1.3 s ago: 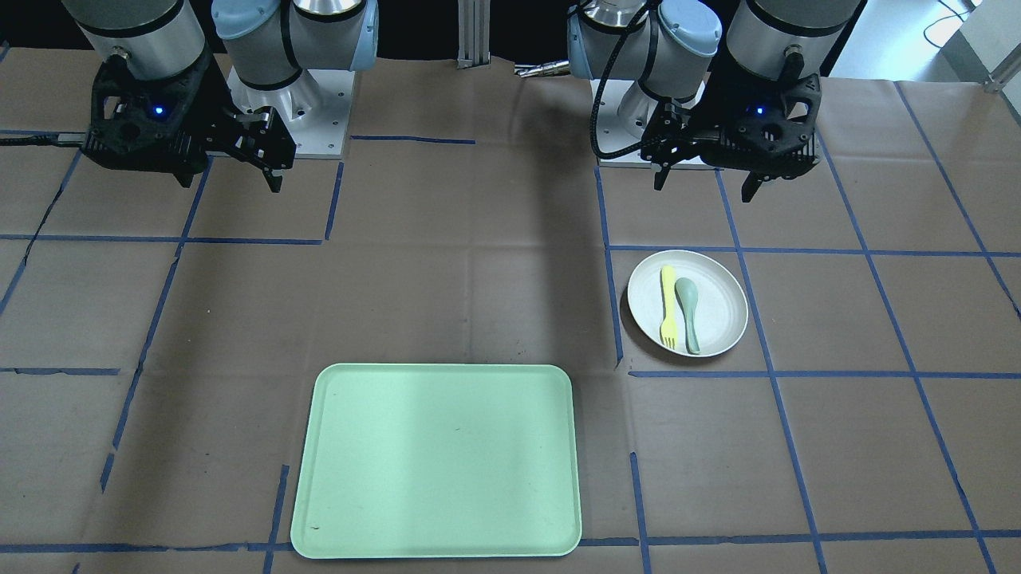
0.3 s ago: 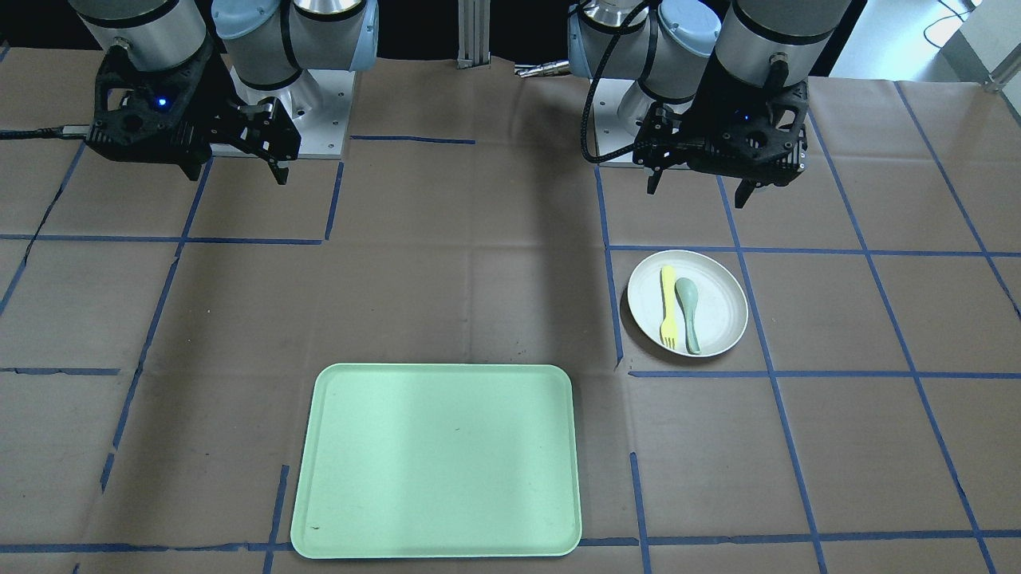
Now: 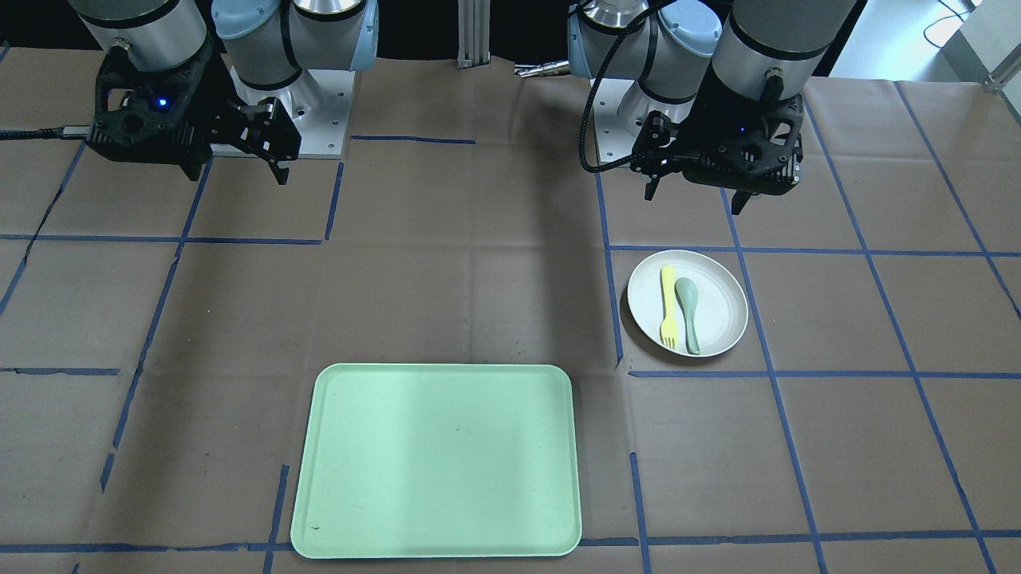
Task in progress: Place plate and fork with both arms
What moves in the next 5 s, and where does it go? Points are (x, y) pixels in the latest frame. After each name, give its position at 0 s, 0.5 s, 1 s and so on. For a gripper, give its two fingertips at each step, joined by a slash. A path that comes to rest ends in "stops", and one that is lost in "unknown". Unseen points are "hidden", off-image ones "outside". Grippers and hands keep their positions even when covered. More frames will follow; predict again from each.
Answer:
white round plate: (688, 303) (688, 303) (688, 303) (688, 303) (688, 303) (688, 303) (688, 303) (688, 303) (688, 303) (678, 306) (665, 310)
yellow plastic fork: (668, 306) (668, 306) (668, 306) (668, 306) (668, 306) (668, 306) (668, 306) (668, 306) (668, 306) (659, 310) (646, 316)
grey-green spoon: (688, 311) (688, 311) (688, 311) (688, 311) (688, 311) (688, 311) (688, 311) (688, 311) (688, 311) (679, 314) (666, 318)
robot's left gripper: (730, 208)/(652, 195) (727, 220)/(652, 202) (771, 239)/(704, 224) (794, 261)/(736, 249) (782, 281)/(730, 270) (767, 296)/(722, 286) (760, 298)/(722, 291) (759, 299)/(720, 295) (752, 300)/(718, 297) (740, 301)/(721, 300) (726, 303)/(723, 303)

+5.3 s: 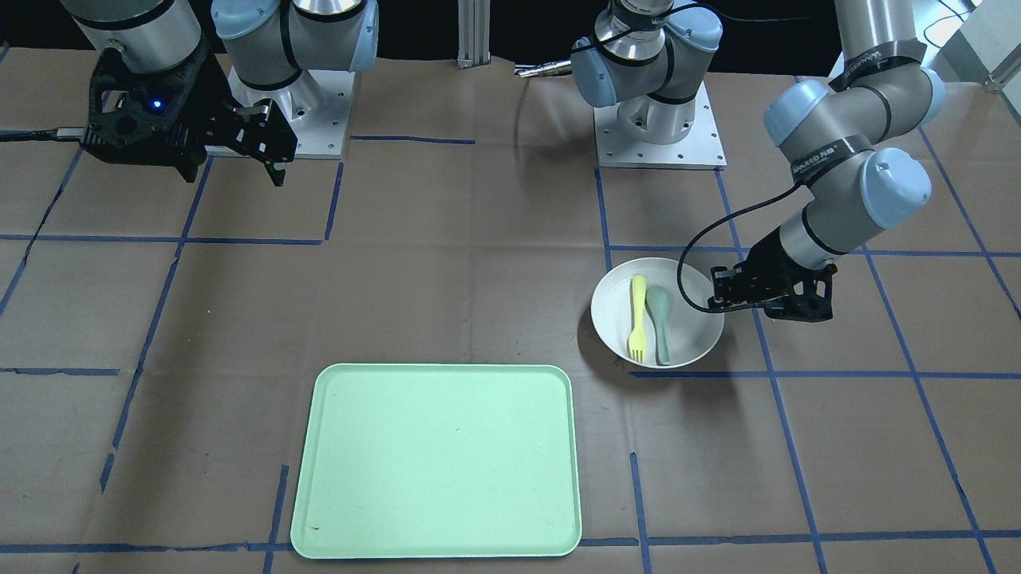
white round plate: (657, 312) (591, 362) (524, 411) (466, 454) (460, 463) stops
yellow plastic fork: (638, 319) (572, 367) (505, 415) (447, 457) (440, 466) stops
grey-green spoon: (659, 320) (593, 368) (527, 416) (470, 459) (463, 466) stops
robot's left gripper: (712, 307)/(710, 307) (642, 338)/(640, 338) (557, 424)/(554, 423) (535, 449)/(532, 448) (525, 458)/(521, 458) (547, 444)/(499, 440) (606, 364)/(536, 358) (656, 231)/(576, 216) (658, 185)/(585, 172) (664, 186)/(594, 174) (664, 188)/(594, 175)
robot's right gripper: (279, 182)/(199, 178) (279, 182)/(199, 178) (279, 183)/(198, 179) (279, 182)/(199, 178) (279, 183)/(199, 179) (281, 184)/(200, 180) (279, 184)/(197, 181) (279, 198)/(197, 195) (321, 251)/(237, 251) (404, 347)/(321, 348) (445, 393)/(370, 392)

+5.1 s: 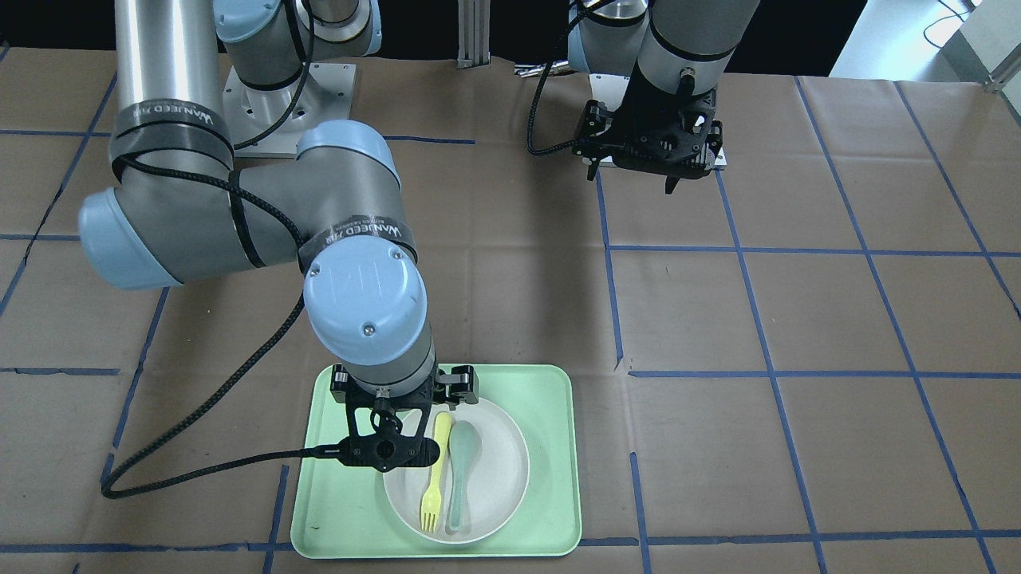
yellow plastic fork: (436, 470) (436, 470) (436, 470) (436, 470) (436, 470) (436, 470) (436, 470) (436, 469) (437, 469) (436, 461) (420, 452)
robot's right gripper: (450, 403)/(377, 401) (455, 437)/(395, 435) (457, 440)/(417, 440) (457, 444)/(423, 444) (453, 449)/(422, 449) (452, 464)/(420, 463) (451, 466)/(420, 466) (451, 468)/(421, 468) (442, 471)/(429, 471) (442, 471)/(432, 471) (434, 454)/(423, 454)

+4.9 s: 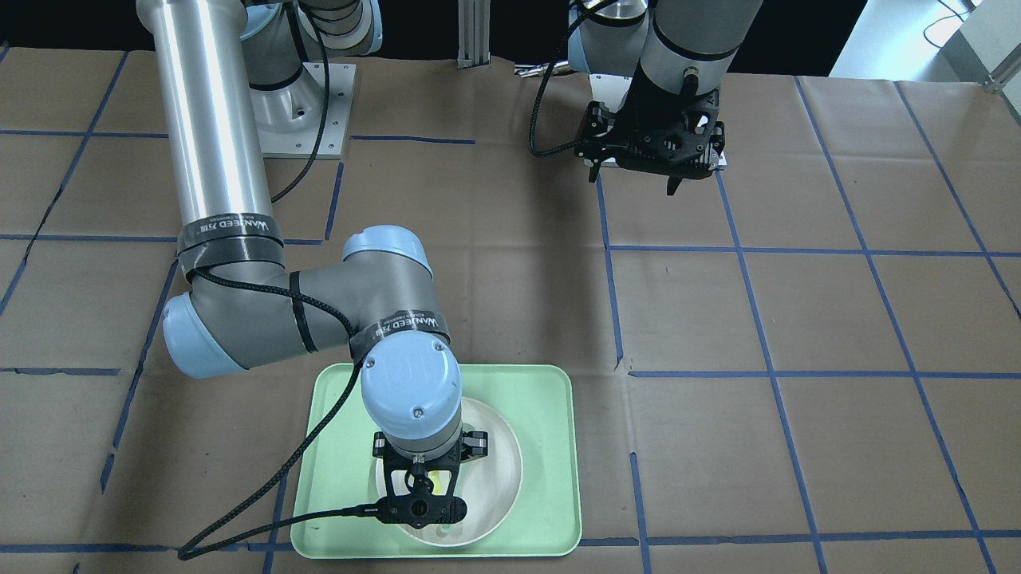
yellow plastic fork: (436, 453) (382, 449) (342, 449) (337, 458) (332, 467) stops
robot's right gripper: (440, 460)/(429, 460) (401, 450)/(389, 450) (344, 448)/(333, 448) (340, 452)/(329, 452) (341, 462)/(329, 462) (345, 462)/(308, 461) (328, 398)/(252, 399) (278, 273)/(193, 274) (278, 193)/(195, 192) (291, 182)/(211, 183) (293, 183)/(214, 183)

